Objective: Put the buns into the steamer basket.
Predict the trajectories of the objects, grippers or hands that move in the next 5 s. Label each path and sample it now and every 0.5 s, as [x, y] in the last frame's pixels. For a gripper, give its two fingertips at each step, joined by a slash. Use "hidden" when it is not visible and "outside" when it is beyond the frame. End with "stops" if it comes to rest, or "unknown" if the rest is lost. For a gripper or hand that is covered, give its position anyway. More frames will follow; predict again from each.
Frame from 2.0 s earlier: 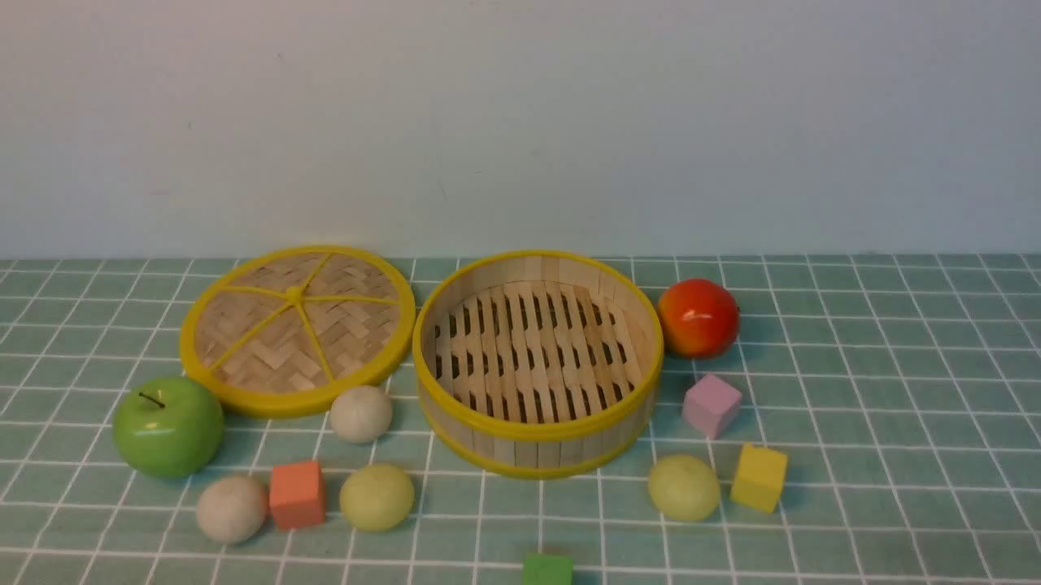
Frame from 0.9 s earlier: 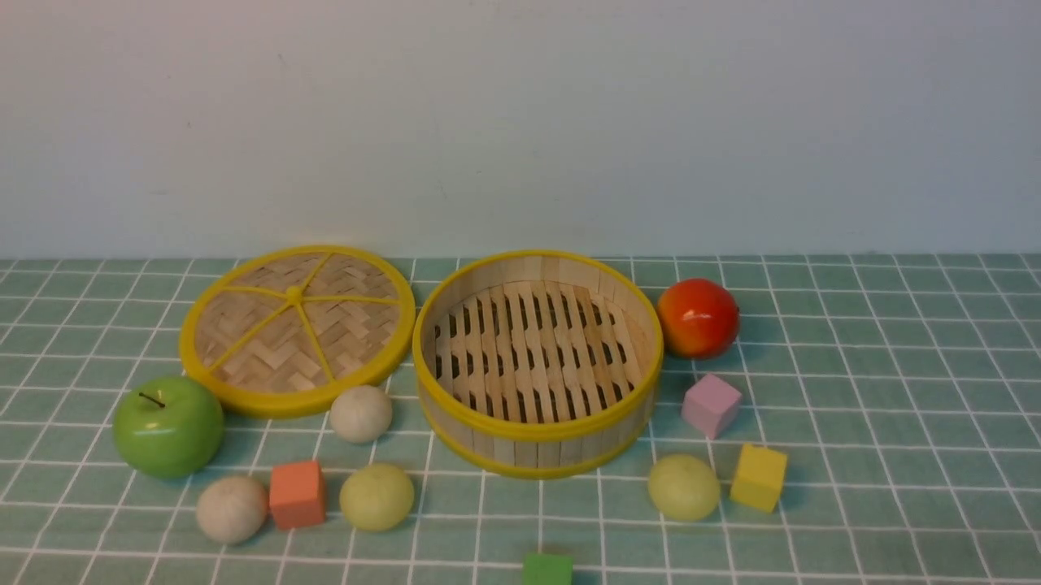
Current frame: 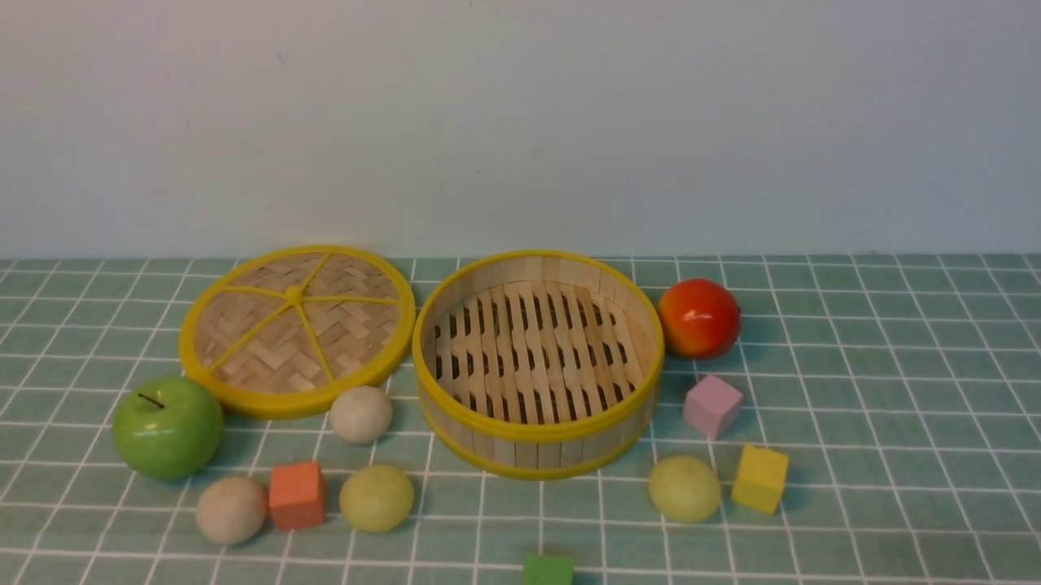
white bun: [233, 509] [233, 509] [233, 509] [233, 509] [233, 509] [233, 514] [316, 444] [399, 374] [468, 325] [482, 352] [483, 348]
robot's left gripper: outside outside [47, 447]/[85, 421] [183, 482]/[219, 466] [197, 474]/[234, 465] [214, 502]/[250, 494] [221, 502]/[222, 502] [277, 308]/[278, 307] [482, 310]/[483, 310] [461, 340]/[495, 337] [329, 222]/[390, 224]

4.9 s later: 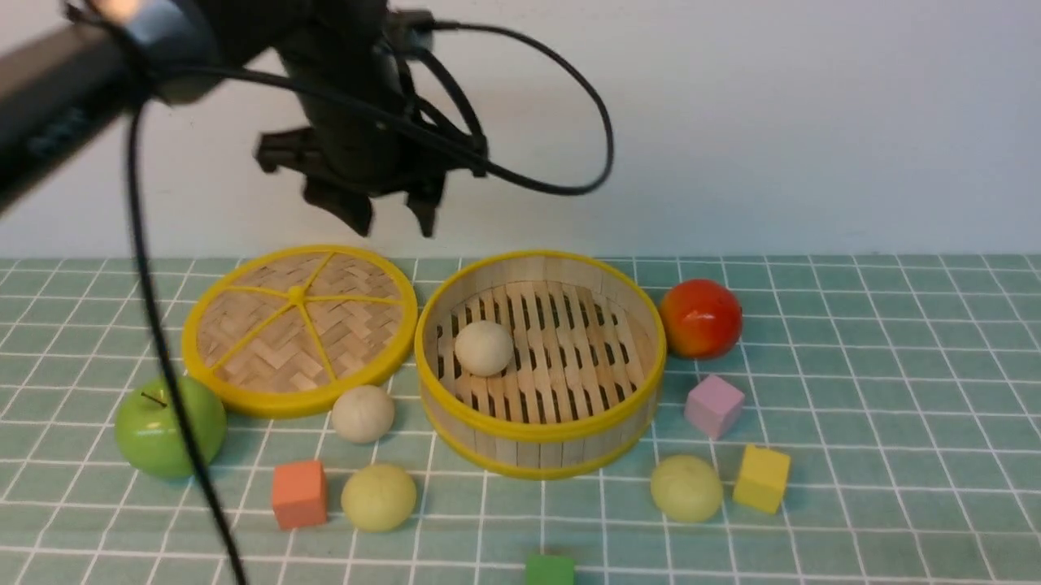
white bun: [361, 413] [361, 413] [361, 413] [361, 412] [360, 405] [378, 364] [516, 317] [588, 363] [589, 368] stops
robot's left gripper: [369, 224]/[426, 225] [331, 339]/[385, 342] [341, 370]/[387, 368] [334, 395]/[378, 391] [359, 398]/[362, 397] [343, 328]/[344, 327] [535, 294]/[536, 294] [589, 355]/[596, 354] [522, 335]/[581, 331] [349, 396]/[386, 397] [362, 470]/[403, 471]

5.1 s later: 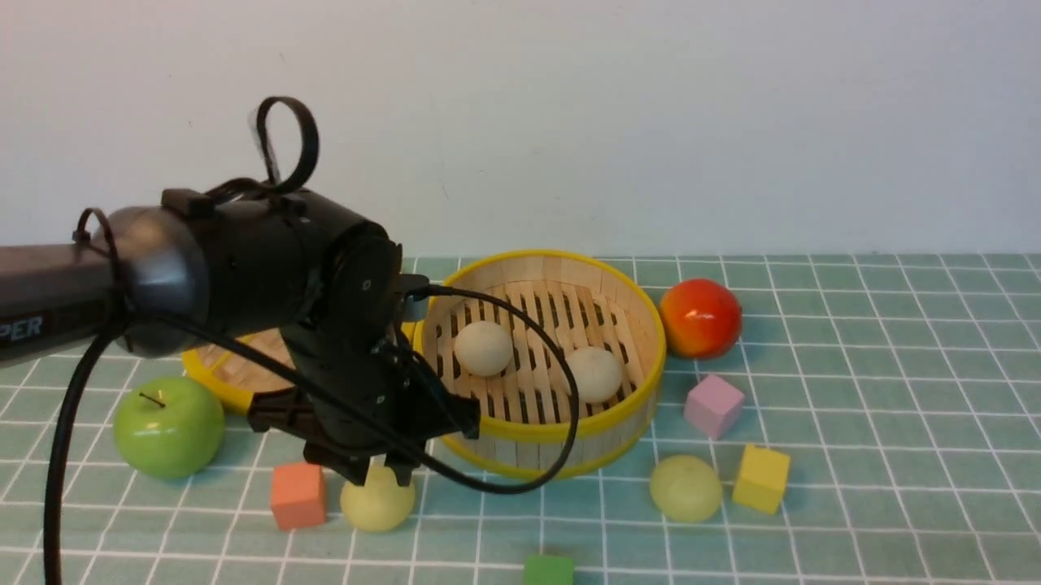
yellow-green bun: [377, 497] [377, 497] [377, 497] [377, 500] [379, 489] [399, 431] [476, 401] [523, 384] stops
robot's left gripper: [366, 470]/[407, 471] [373, 465]/[414, 466] [353, 456]/[392, 453] [359, 486]/[395, 483] [376, 488]/[376, 488] [392, 396]/[392, 395] [515, 358]/[516, 358] [523, 373]/[526, 372] [506, 363]/[540, 353] [372, 218]/[410, 213] outside/[1, 378]

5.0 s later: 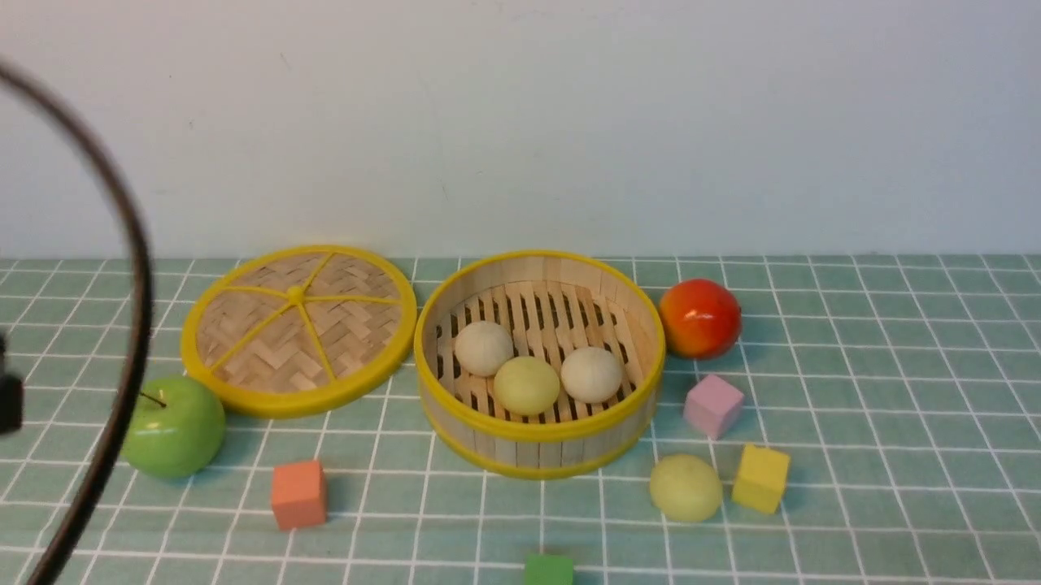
robot's left gripper: outside/[1, 378] outside outside outside outside outside stops
robot's right gripper: outside outside outside outside outside outside outside outside outside outside [836, 490]/[860, 487]

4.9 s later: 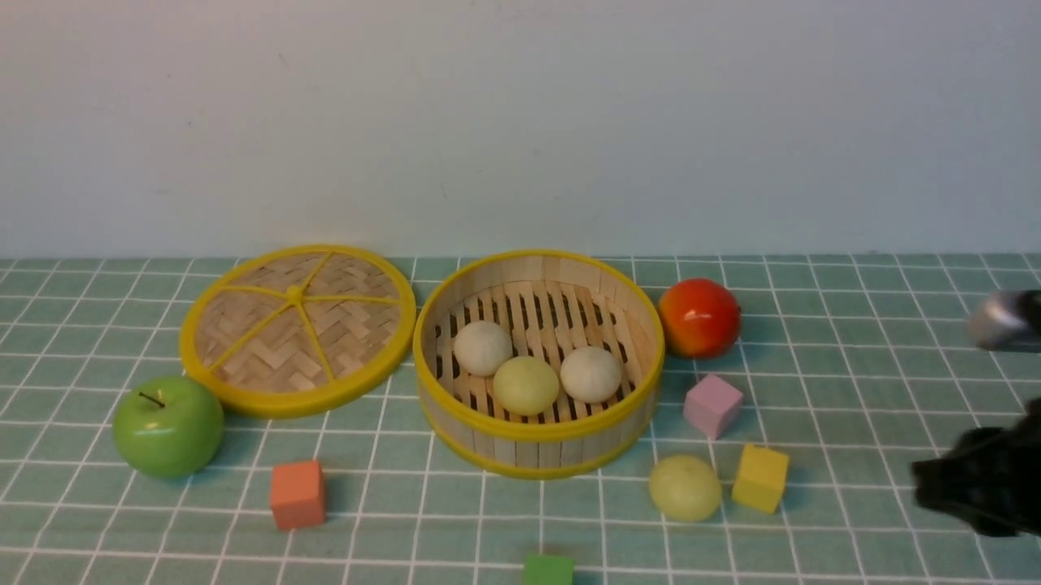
yellow-green bun: [685, 487] [685, 487] [683, 487] [679, 471] [640, 415] [567, 323] [564, 327] stops
robot's right gripper: [934, 490]/[961, 490] [677, 461]/[700, 453] [663, 482]/[687, 474] [671, 491]/[675, 490] [631, 323]/[634, 323] [564, 322]/[568, 321] [569, 242]/[628, 233] [901, 271]/[921, 264] [972, 543]/[972, 543] outside outside

